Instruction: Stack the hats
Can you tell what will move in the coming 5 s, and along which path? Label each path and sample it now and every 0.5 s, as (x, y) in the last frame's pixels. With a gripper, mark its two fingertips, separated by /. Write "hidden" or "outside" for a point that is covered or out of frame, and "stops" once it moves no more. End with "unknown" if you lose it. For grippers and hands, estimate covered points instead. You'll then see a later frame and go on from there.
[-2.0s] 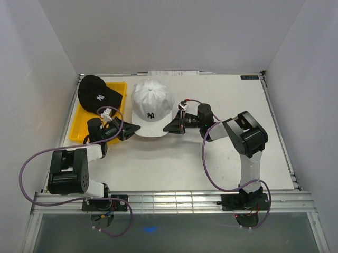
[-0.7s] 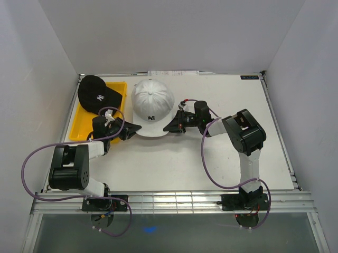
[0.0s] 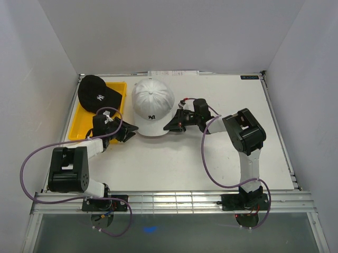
robot's left gripper: (134, 133)/(137, 128) (130, 137)/(134, 130) (129, 123)/(133, 116) (128, 120)/(132, 113) (122, 108)/(127, 100) (95, 111)/(101, 99) (89, 105)/(95, 94) (89, 110)/(94, 100) (92, 111)/(94, 106) (91, 106)/(93, 103) (89, 107)/(93, 98)
robot's right gripper: (164, 129)/(165, 129) (165, 128)/(165, 128) (165, 126)/(165, 126) (165, 125)/(167, 127) (171, 127)/(177, 133) (178, 134)/(184, 139) (181, 139)/(187, 141) (180, 141)/(187, 144) stops

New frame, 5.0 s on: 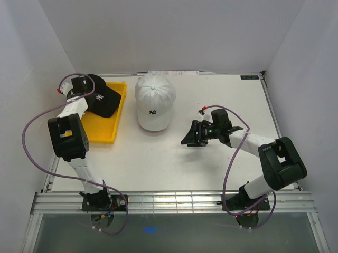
black baseball cap: (98, 95) (98, 95) (98, 94) (91, 79) (85, 65) (91, 64) (101, 72) (107, 78) (111, 78) (118, 73) (125, 66)
robot's left gripper: (89, 106)/(93, 98) (92, 105)/(93, 103) (92, 101)/(92, 101) (83, 79)/(83, 79) (75, 65)/(75, 65) (79, 63)/(79, 63) (88, 70)/(88, 70) (93, 76)/(93, 76) (95, 79)/(95, 79) (105, 76)/(105, 76) (108, 71)/(109, 60)
robot's right gripper: (181, 142)/(187, 145) (181, 143)/(186, 145) (181, 142)/(186, 145) (180, 140)/(186, 142) (177, 128)/(182, 130) (161, 106)/(164, 109) (144, 96)/(145, 103) (129, 88)/(131, 96) (126, 93)/(126, 97) (128, 88)/(128, 88) (133, 79)/(133, 79)

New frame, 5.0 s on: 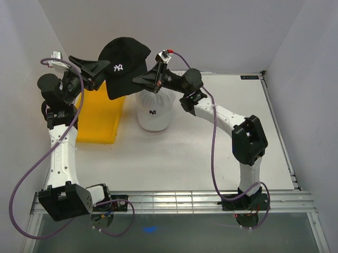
black baseball cap: (125, 67) (138, 50) (140, 55) (144, 61) (150, 67) (152, 72) (153, 82) (154, 88) (155, 94) (157, 98) (157, 99)
robot's left gripper: (108, 72)/(109, 62) (109, 72)/(110, 62) (116, 77)/(117, 70) (126, 81)/(126, 76) (135, 84)/(136, 81) (136, 88)/(137, 84) (138, 98)/(139, 95) (139, 102)/(140, 100) (140, 109)/(141, 108) (140, 112)/(141, 110) (139, 114)/(140, 112)
robot's right gripper: (132, 80)/(132, 80) (145, 67)/(144, 67) (147, 72)/(147, 73) (148, 76)/(148, 76) (157, 81)/(157, 81) (158, 84)/(158, 84) (160, 95)/(160, 96) (162, 103)/(162, 103) (163, 111)/(162, 114) (163, 115)/(163, 118) (163, 124)/(164, 127)

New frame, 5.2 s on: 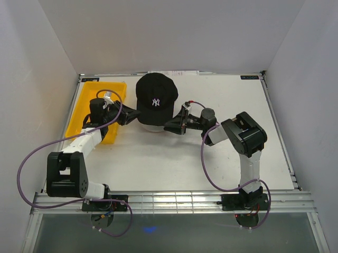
robot's left gripper: (139, 114)/(139, 113) (138, 116)/(139, 114) (138, 116)/(139, 114) (138, 116)/(139, 114) (139, 116)/(140, 115) (139, 118)/(140, 116) (137, 129)/(137, 129) (137, 128)/(137, 128) (136, 119)/(136, 119) (135, 117)/(135, 117) (134, 113)/(134, 113)
robot's right gripper: (164, 124)/(164, 127) (164, 123)/(164, 127) (164, 124)/(165, 128) (163, 121)/(164, 125) (164, 118)/(166, 122) (165, 119)/(166, 121) (165, 121)/(166, 122) stops

